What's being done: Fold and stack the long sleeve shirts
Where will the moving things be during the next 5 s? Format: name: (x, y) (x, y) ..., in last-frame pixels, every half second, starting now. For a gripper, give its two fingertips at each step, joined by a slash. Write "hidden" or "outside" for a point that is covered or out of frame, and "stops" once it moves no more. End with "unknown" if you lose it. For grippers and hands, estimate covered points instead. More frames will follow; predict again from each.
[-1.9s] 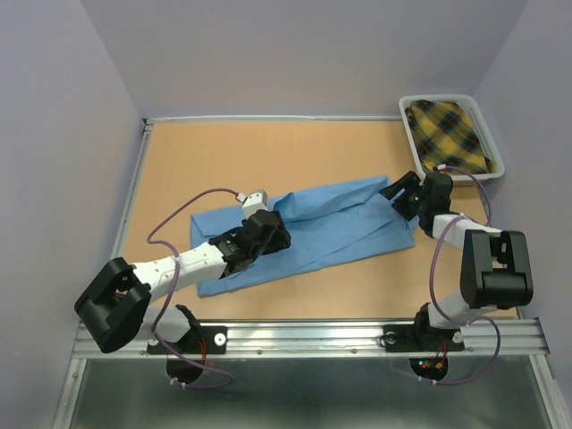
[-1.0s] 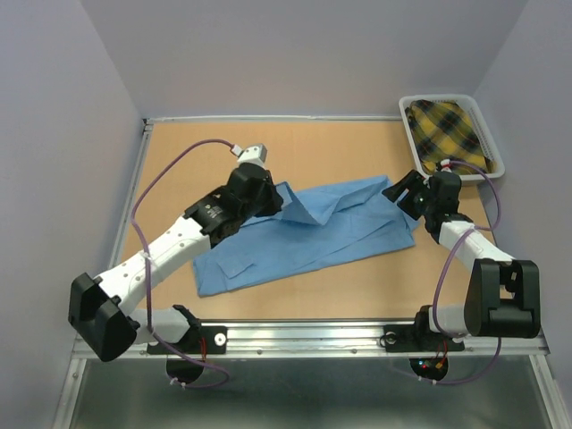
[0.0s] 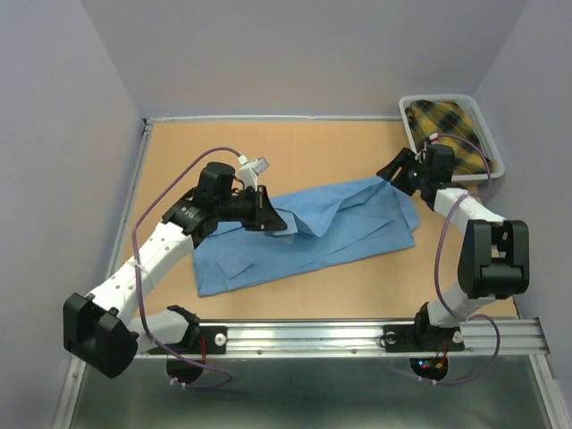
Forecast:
robot's left gripper: (286, 225)/(286, 225) (294, 254)/(294, 254) (298, 260)/(298, 260) (320, 255)/(320, 255) (312, 197)/(312, 197) (269, 207)/(269, 207) (252, 208)/(252, 208) (227, 219)/(239, 211) (209, 221)/(229, 209) (207, 223)/(222, 214) (201, 228)/(216, 218)
robot's right gripper: (377, 173)/(389, 181) (360, 174)/(370, 180) (368, 185)/(376, 190) (374, 168)/(384, 174) (379, 174)/(390, 180) (376, 183)/(388, 189) (372, 188)/(383, 194) (367, 191)/(378, 197) (367, 192)/(378, 197) (366, 196)/(377, 201) (366, 197)/(377, 202)

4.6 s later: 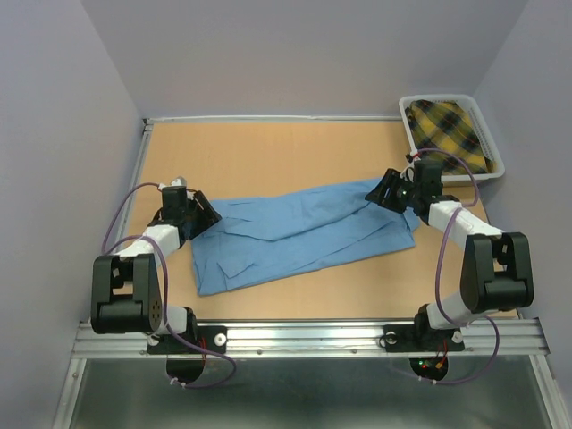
robot's left gripper: (205, 226)/(220, 217) (202, 227)/(216, 218) (209, 226)/(212, 224) (213, 225)/(213, 225) (205, 209)/(205, 209) (209, 239)/(209, 239) (202, 243)/(210, 234) (197, 218)/(215, 202) (223, 209)/(241, 195) (219, 221)/(235, 206) (216, 213)/(235, 199)
robot's right gripper: (366, 197)/(377, 202) (366, 197)/(377, 202) (366, 197)/(377, 202) (366, 197)/(377, 202) (366, 195)/(377, 200) (367, 194)/(378, 199) (366, 194)/(378, 199) (356, 185)/(371, 192) (339, 176)/(350, 185) (367, 185)/(375, 196) (362, 177)/(371, 188)

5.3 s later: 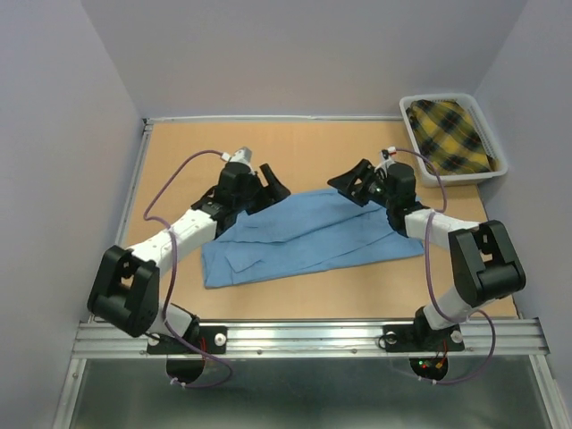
light blue long sleeve shirt: (311, 235) (311, 237) (310, 238) (309, 238) (308, 238) (307, 237) (307, 237) (307, 236) (302, 230) (299, 224) (302, 224)
robot's left gripper: (268, 201)/(288, 192) (292, 231)/(308, 221) (256, 235)/(270, 222) (268, 200)/(285, 191) (260, 217)/(276, 206) (248, 218)/(265, 207) (233, 206)/(254, 196) (232, 205)/(254, 199) (233, 218)/(255, 212) (244, 247)/(261, 236) (262, 233)/(282, 226)
robot's right gripper: (331, 179)/(340, 188) (321, 205)/(329, 215) (349, 198)/(356, 208) (348, 177)/(356, 185) (363, 186)/(371, 196) (374, 184)/(383, 195) (386, 177)/(399, 185) (360, 210)/(377, 217) (358, 230)/(375, 237) (339, 181)/(356, 183) (339, 162)/(358, 163)

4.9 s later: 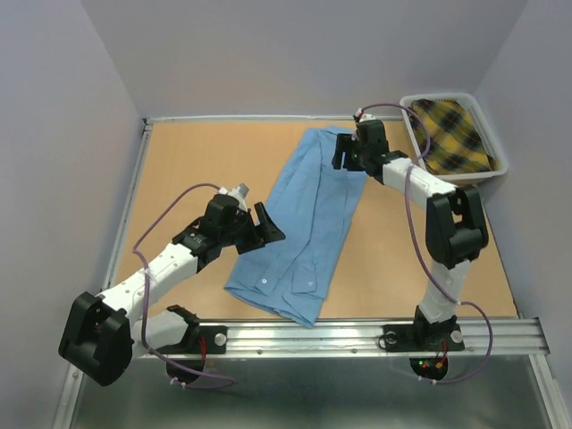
light blue long sleeve shirt: (302, 224) (302, 224) (312, 223) (322, 221) (324, 221) (324, 221) (319, 213) (313, 204) stops
robot's left gripper: (264, 243)/(283, 235) (257, 218)/(279, 216) (261, 231)/(281, 226) (277, 245)/(297, 234) (268, 226)/(287, 219) (288, 209)/(304, 205) (282, 197)/(297, 194) (260, 192)/(285, 187) (259, 268)/(280, 259) (271, 282)/(288, 274) (276, 282)/(291, 275)
robot's right gripper: (335, 162)/(353, 162) (344, 197)/(362, 200) (340, 197)/(358, 199) (336, 177)/(354, 177) (354, 173)/(373, 174) (352, 220)/(364, 221) (344, 221)/(354, 222) (338, 201)/(355, 204) (347, 231)/(368, 239) (357, 259)/(375, 268) (362, 262)/(375, 268)

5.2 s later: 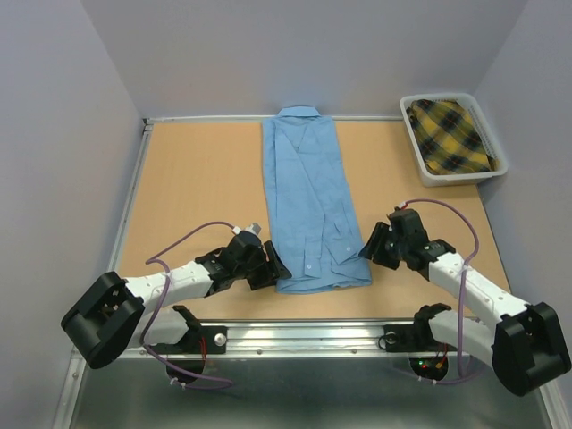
robot's left gripper: (275, 281)/(290, 274) (275, 281)/(290, 274) (275, 281)/(291, 274) (276, 280)/(291, 274) (276, 280)/(291, 274) (276, 280)/(291, 274) (274, 279)/(291, 271) (280, 286)/(295, 280) (282, 290)/(282, 290) (277, 281)/(277, 281) (275, 281)/(275, 281)
robot's right gripper: (361, 254)/(373, 259) (361, 247)/(369, 251) (359, 247)/(365, 250) (359, 246)/(366, 250) (359, 249)/(359, 249) (355, 250)/(355, 250) (365, 259)/(378, 265) (361, 268)/(374, 274) (363, 274)/(370, 277) (369, 273)/(369, 273) (370, 267)/(370, 267)

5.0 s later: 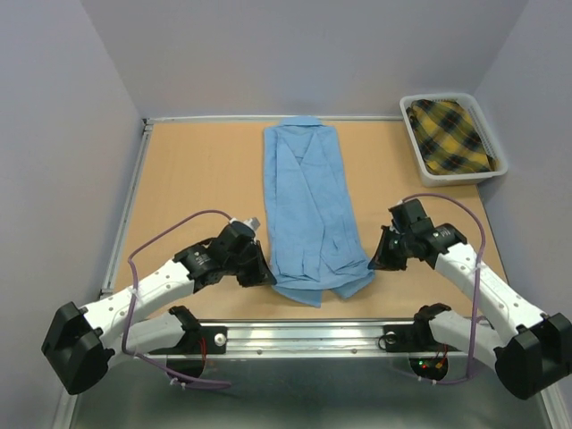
light blue long sleeve shirt: (313, 213) (309, 196) (307, 183) (306, 175) (306, 174) (305, 171) stops
robot's left gripper: (275, 281)/(275, 281) (276, 231)/(276, 231) (267, 195)/(267, 195) (266, 187)/(266, 187) (264, 184)/(264, 184) (264, 175)/(266, 174) (260, 166)/(272, 161) (244, 161)/(265, 155) (254, 211)/(273, 206) (258, 210)/(273, 205) (271, 210)/(271, 210)
robot's right gripper: (370, 267)/(370, 267) (358, 230)/(358, 230) (350, 193)/(350, 193) (345, 183)/(345, 183) (341, 180)/(341, 180) (340, 179)/(342, 180) (342, 169)/(352, 172) (345, 161)/(363, 165) (342, 203)/(355, 207) (338, 206)/(351, 211) (341, 216)/(341, 216)

